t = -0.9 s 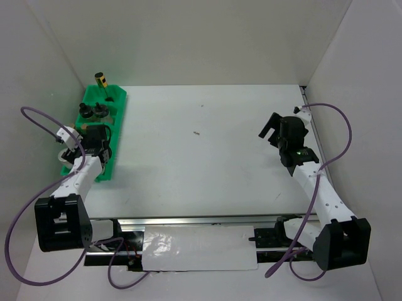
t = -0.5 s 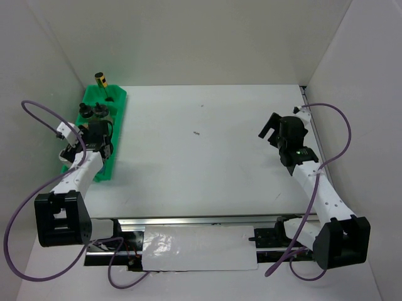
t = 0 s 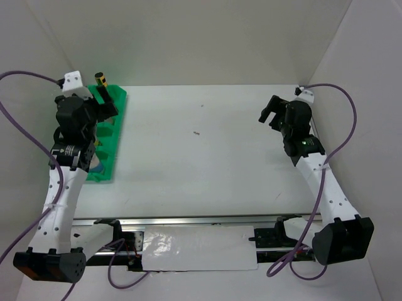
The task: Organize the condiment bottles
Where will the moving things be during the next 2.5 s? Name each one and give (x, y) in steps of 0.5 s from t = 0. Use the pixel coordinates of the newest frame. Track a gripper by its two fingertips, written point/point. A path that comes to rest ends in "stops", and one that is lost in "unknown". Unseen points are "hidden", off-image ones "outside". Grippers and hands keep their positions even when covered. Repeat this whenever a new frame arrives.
robot's left gripper: (87, 104)/(112, 98) (106, 142)/(128, 139) (103, 159)/(124, 155) (100, 166)/(121, 160) stops
robot's right gripper: (264, 111)/(285, 119) (263, 122)/(284, 128) (275, 145)/(292, 155) (277, 156)/(290, 169) stops

